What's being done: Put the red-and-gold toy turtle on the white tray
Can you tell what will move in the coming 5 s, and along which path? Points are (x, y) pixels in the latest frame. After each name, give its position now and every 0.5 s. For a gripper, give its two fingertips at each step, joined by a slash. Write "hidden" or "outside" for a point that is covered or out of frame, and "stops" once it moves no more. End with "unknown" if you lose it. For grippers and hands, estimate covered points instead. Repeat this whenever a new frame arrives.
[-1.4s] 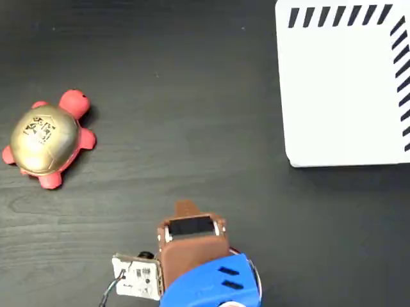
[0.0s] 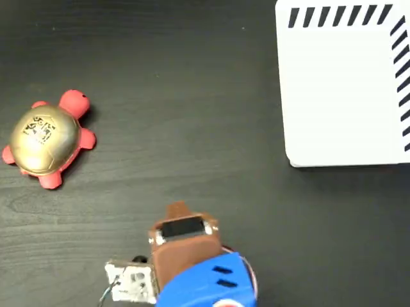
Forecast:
robot gripper: (176, 203)/(179, 212) (127, 159)/(143, 192) (78, 115)/(106, 172) (46, 91)/(76, 161) (35, 100)/(59, 164) (32, 102)/(56, 163) (33, 105)/(57, 163) (35, 108)/(57, 163) (36, 111)/(57, 164) (38, 117)/(57, 163) (37, 112)/(56, 158)

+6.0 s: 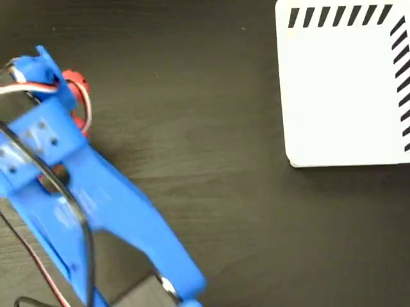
red-and-gold toy turtle: (45, 122) (164, 101) (283, 80) (362, 71) (362, 78) (360, 76) (353, 75) (349, 77) stops
robot gripper: (34, 101)/(55, 148) (160, 79)/(168, 126) (286, 58)/(280, 105) (370, 48)/(356, 94) (371, 54)/(357, 101) (369, 48)/(354, 101) (360, 37)/(346, 98) (350, 31)/(336, 90) (322, 51)/(310, 103) (266, 111)/(260, 147) (209, 172)/(209, 190)

